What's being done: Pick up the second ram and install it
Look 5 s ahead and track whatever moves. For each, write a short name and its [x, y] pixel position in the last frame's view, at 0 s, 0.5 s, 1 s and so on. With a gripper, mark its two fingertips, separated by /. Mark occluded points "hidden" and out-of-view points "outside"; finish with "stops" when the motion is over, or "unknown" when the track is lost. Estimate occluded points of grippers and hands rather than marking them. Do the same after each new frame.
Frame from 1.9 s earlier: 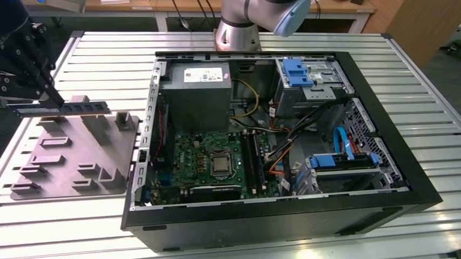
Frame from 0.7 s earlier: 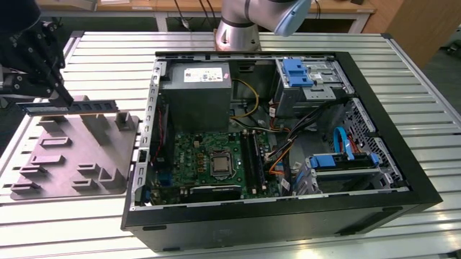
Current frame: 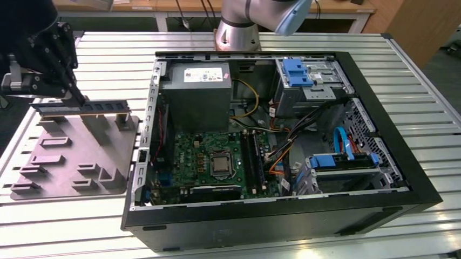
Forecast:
blue RAM stick: [81, 108] [92, 108] [105, 108] [117, 108] [130, 108] [140, 108] [152, 108] [165, 108] [179, 107] [191, 107] [202, 107]
gripper: [80, 110]/[79, 111] [92, 110]/[91, 111] [104, 110]/[103, 111] [116, 110]/[116, 111] [128, 110]/[128, 111] [140, 110]/[140, 111] [152, 110]/[152, 110] [165, 109]/[165, 110] [177, 109]/[177, 110] [190, 109]/[190, 110] [203, 109]/[203, 109]

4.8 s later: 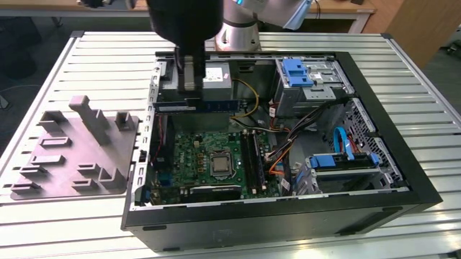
blue RAM stick: [197, 107] [208, 107] [219, 107] [230, 107] [234, 109] [236, 111] [238, 113] [240, 115] [239, 115] [239, 117] [238, 119]
gripper: [198, 109]/[198, 109] [210, 109]/[210, 109] [222, 109]/[222, 109] [233, 109]/[233, 109] [239, 111]/[239, 111] [240, 112]/[240, 113] [240, 114]/[240, 114] [239, 117]/[240, 118] stops

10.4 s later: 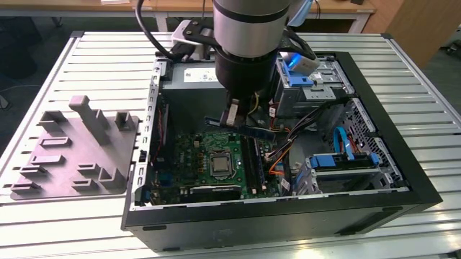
blue RAM stick: [240, 129] [240, 130] [241, 131] [241, 132] [242, 133] [242, 134] [243, 135] [243, 136] stops

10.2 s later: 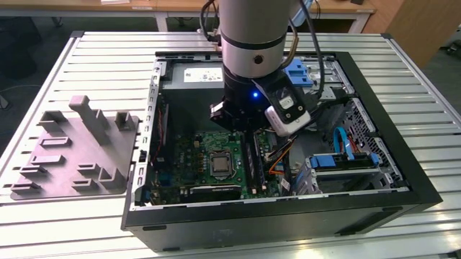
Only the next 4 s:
blue RAM stick: [249, 146] [249, 148] [249, 149] [249, 150] [251, 151] [251, 152] [251, 153] stops
gripper: [249, 143]/[249, 143] [249, 145]/[248, 145] [249, 146]/[248, 146] [249, 146]/[249, 146] [251, 146]/[251, 146] [252, 149]/[251, 149] stops

